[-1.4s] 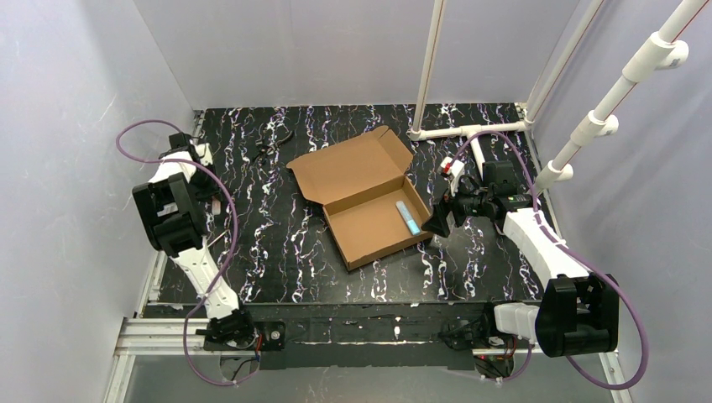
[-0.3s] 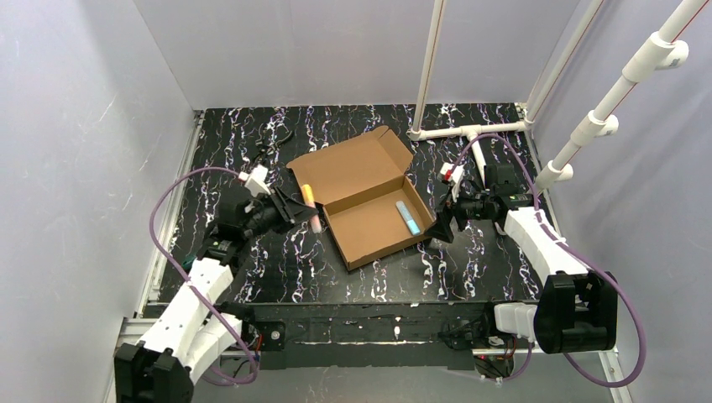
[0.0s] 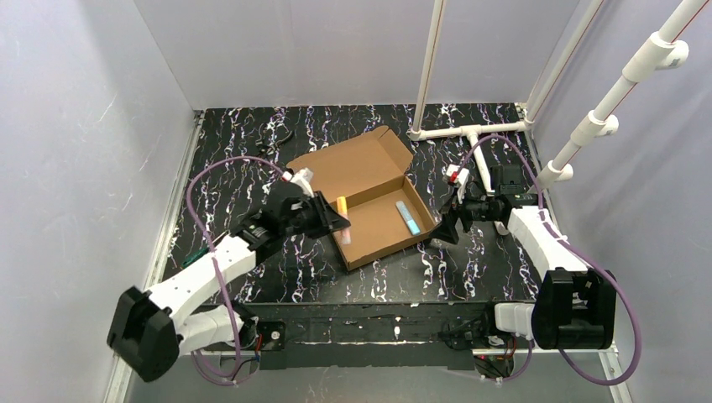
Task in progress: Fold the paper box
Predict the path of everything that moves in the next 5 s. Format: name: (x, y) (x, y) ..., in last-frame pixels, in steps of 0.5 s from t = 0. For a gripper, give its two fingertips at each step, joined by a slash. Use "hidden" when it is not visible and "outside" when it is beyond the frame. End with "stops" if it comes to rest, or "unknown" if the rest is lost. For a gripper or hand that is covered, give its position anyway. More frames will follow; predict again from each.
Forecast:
brown cardboard box: (362, 197) (362, 197) (362, 197) (362, 197) (362, 197) (362, 197) (362, 197) (362, 197) (363, 205) (362, 212) (360, 213)
yellow and pink highlighter: (344, 220) (346, 224) (347, 227) (349, 230) (349, 230) (349, 230) (349, 230) (349, 230) (357, 246) (360, 259) (357, 259)
robot's left gripper: (344, 223)/(347, 222) (353, 224)/(360, 222) (332, 220)/(360, 215) (321, 249)/(346, 245) (320, 243)/(345, 243) (324, 249)/(349, 245) (326, 247)/(350, 243) (319, 244)/(343, 240) (309, 241)/(336, 237) (294, 230)/(314, 215) (294, 222)/(304, 208)
robot's right gripper: (429, 233)/(439, 211) (434, 233)/(445, 212) (435, 234)/(446, 212) (440, 237)/(451, 212) (445, 230)/(456, 206) (433, 229)/(447, 206) (428, 221)/(444, 198) (415, 214)/(433, 196) (422, 206)/(422, 206) (404, 216)/(420, 204) (404, 219)/(421, 199)

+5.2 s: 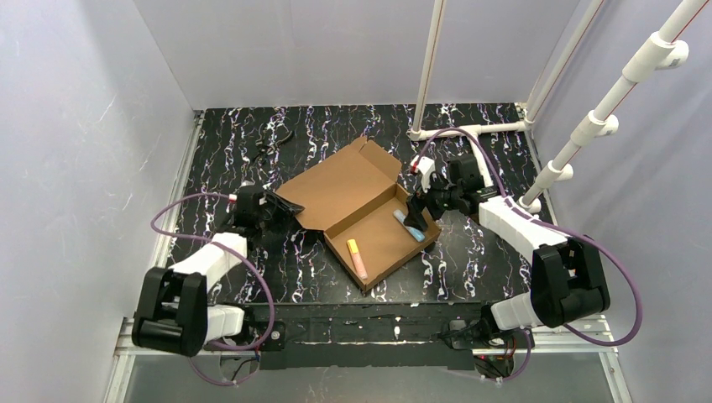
brown cardboard box: (360, 213) (354, 202) (348, 192) (348, 195) (353, 196) (367, 195) (374, 201) (373, 193) (370, 186) stops
yellow and pink highlighter: (357, 259) (339, 251) (321, 243) (320, 248) (329, 251) (349, 253) (363, 261) (359, 250) (351, 240) stops
light blue highlighter: (409, 226) (397, 232) (385, 238) (384, 244) (394, 244) (413, 239) (424, 238) (420, 231) (414, 226) stops
robot's left gripper: (298, 215)/(302, 209) (301, 193)/(301, 193) (296, 167)/(296, 167) (295, 173)/(295, 173) (293, 175)/(305, 177) (271, 196)/(279, 194) (304, 197)/(307, 197) (322, 183)/(326, 184) (319, 180)/(326, 181) (279, 196)/(288, 192) (319, 183)/(326, 183)
robot's right gripper: (404, 221)/(420, 201) (410, 217)/(427, 198) (403, 164)/(424, 149) (396, 158)/(409, 152) (401, 148)/(401, 148) (417, 154)/(417, 154) (416, 152)/(416, 152) (416, 142)/(417, 142) stops

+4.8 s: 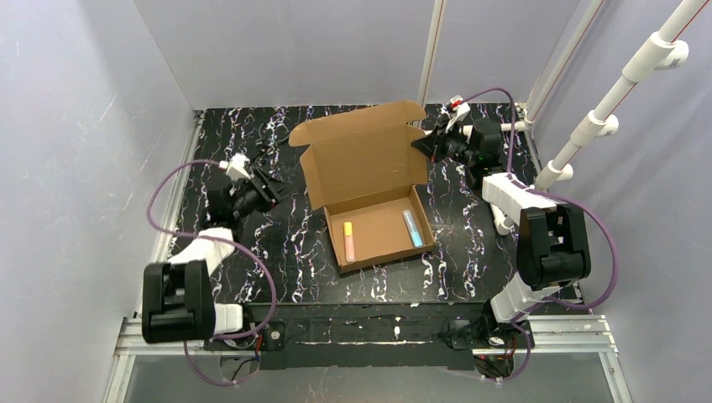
yellow and pink highlighter: (349, 242) (349, 243) (348, 244) (349, 245) (347, 246) (341, 245) (339, 248) (339, 253) (343, 248) stops
light blue highlighter: (413, 228) (412, 230) (412, 231) (412, 232) (411, 233) (406, 235) (404, 239) (404, 243) (404, 234) (398, 226) (398, 226)
robot's left gripper: (289, 193)/(296, 188) (320, 185)/(327, 185) (300, 184)/(308, 185) (286, 196)/(294, 191) (318, 186)/(325, 186) (320, 178)/(327, 181) (325, 177)/(325, 178) (326, 180)/(326, 180) (324, 177)/(324, 177) (318, 178)/(318, 178) (319, 183)/(319, 183)
robot's right gripper: (413, 141)/(413, 141) (412, 142)/(412, 142) (412, 142)/(413, 142) (413, 143)/(413, 143) (411, 144)/(411, 144) (408, 145)/(408, 145) (410, 146)/(410, 146) (406, 156)/(409, 154) (399, 190)/(405, 169) (432, 155)/(436, 151) (399, 158)/(400, 157)

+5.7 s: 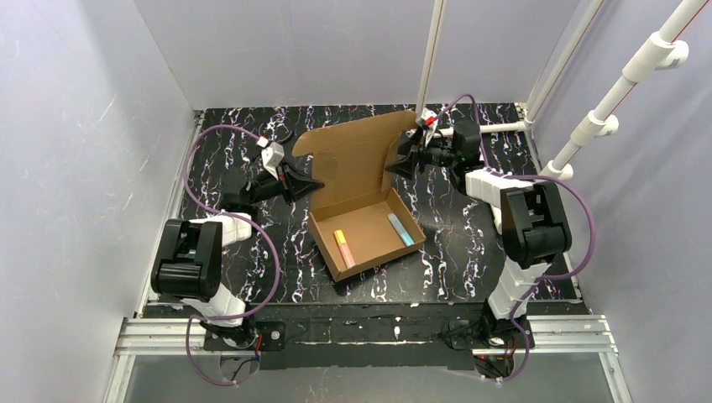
brown cardboard box: (359, 194) (360, 190) (360, 188) (359, 194) (359, 204) (359, 212) (362, 222) (365, 232) (368, 237) (370, 240) (370, 244)
robot's left gripper: (324, 185)/(324, 185) (326, 183)/(326, 183) (326, 180)/(326, 180) (326, 183)/(328, 189) (321, 184)/(326, 196) (316, 193)/(323, 211) (311, 207)/(320, 227) (309, 216)/(318, 233) (295, 215)/(308, 227) (324, 228)/(325, 228) (344, 240)/(345, 240)
robot's right gripper: (385, 167)/(392, 150) (385, 157)/(387, 148) (390, 155)/(393, 144) (393, 174)/(395, 161) (398, 185)/(400, 170) (402, 195)/(404, 180) (406, 205)/(407, 190) (427, 231)/(427, 210) (449, 263)/(448, 242) (461, 273)/(460, 270) (431, 283)/(428, 278)

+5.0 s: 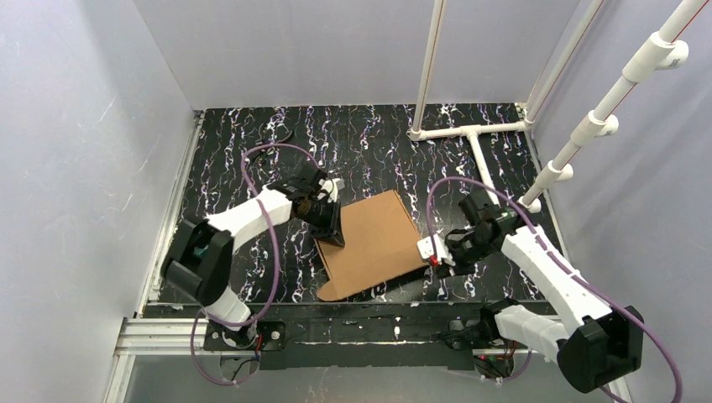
brown cardboard box: (370, 244) (366, 229) (360, 216) (360, 216) (360, 216) (360, 216) (360, 216) (363, 213) stops
robot's left gripper: (342, 243)/(343, 243) (343, 221)/(344, 221) (291, 193)/(312, 193) (290, 234)/(309, 230) (295, 230)/(317, 224) (299, 231)/(316, 220) (314, 235)/(320, 228) (340, 246)/(345, 241) (316, 243)/(333, 236) (290, 233)/(318, 233) (290, 226)/(317, 226)
robot's right gripper: (438, 279)/(436, 274) (411, 282)/(408, 274) (407, 270)/(403, 253) (427, 234)/(434, 210) (422, 238)/(426, 209) (395, 253)/(385, 220) (410, 265)/(409, 261) (421, 224)/(424, 214) (423, 245)/(418, 214) (403, 240)/(396, 212) (396, 233)/(392, 220)

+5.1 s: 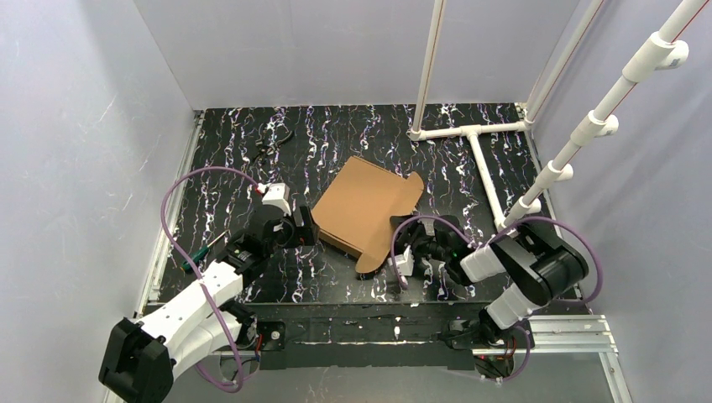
robot's left gripper: (290, 226)/(318, 226) (289, 227)/(316, 227) (290, 228)/(317, 228) (292, 229)/(319, 229) (292, 232)/(318, 230) (296, 249)/(315, 234) (303, 247)/(318, 228) (292, 223)/(316, 212) (300, 213)/(323, 205) (303, 213)/(324, 206) (310, 218)/(328, 210)
robot's right gripper: (396, 234)/(392, 218) (392, 229)/(388, 217) (390, 227)/(387, 208) (381, 221)/(379, 212) (380, 213)/(380, 213) (381, 204)/(381, 204) (382, 213)/(382, 213) (387, 225)/(386, 219) (390, 226)/(390, 226) (394, 226)/(394, 226) (396, 231)/(396, 231)

